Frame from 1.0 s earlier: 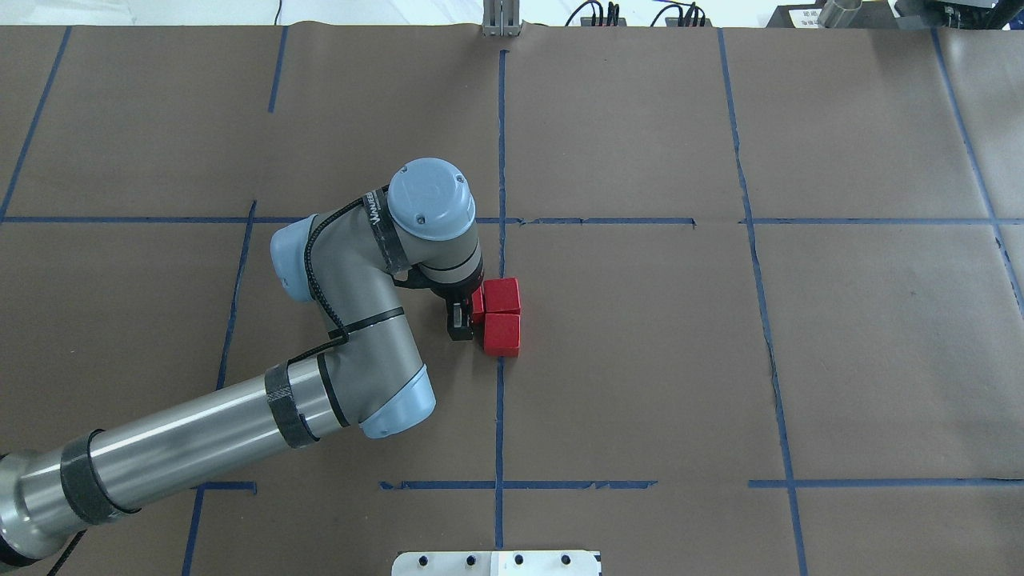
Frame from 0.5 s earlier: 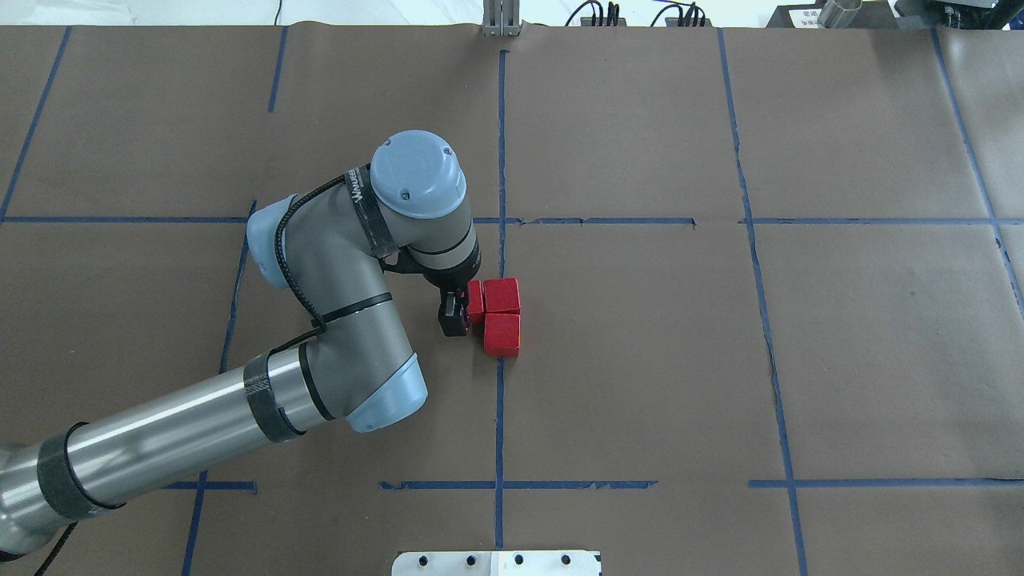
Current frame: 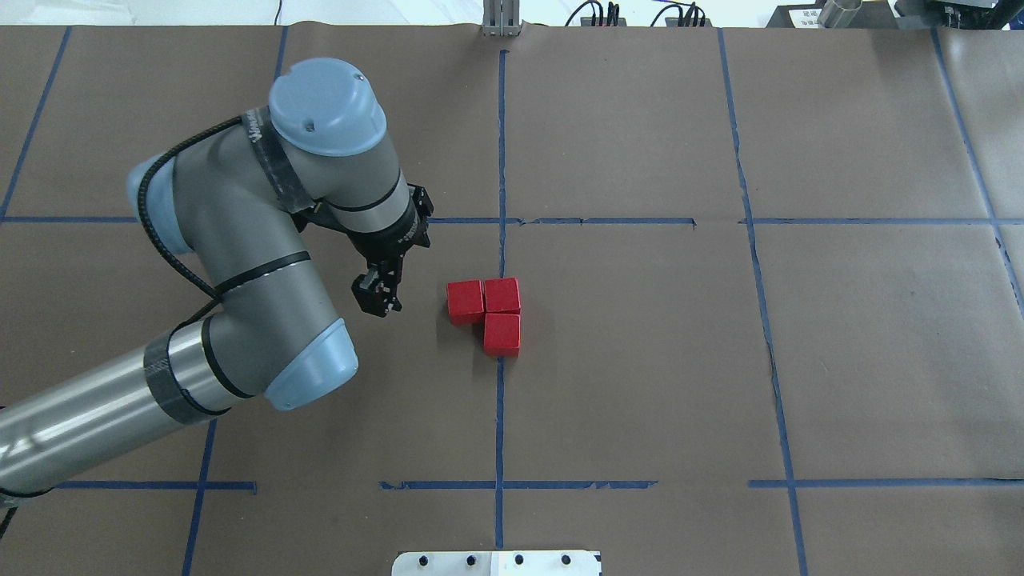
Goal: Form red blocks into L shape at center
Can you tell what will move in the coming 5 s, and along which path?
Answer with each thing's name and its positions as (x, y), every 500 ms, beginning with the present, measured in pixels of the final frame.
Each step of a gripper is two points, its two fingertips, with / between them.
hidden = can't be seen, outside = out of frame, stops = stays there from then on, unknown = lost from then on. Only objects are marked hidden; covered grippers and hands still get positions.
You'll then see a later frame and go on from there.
robot's left gripper: (397, 308)/(422, 250) (262, 280)/(321, 242) (53, 239)/(127, 238) outside outside stops

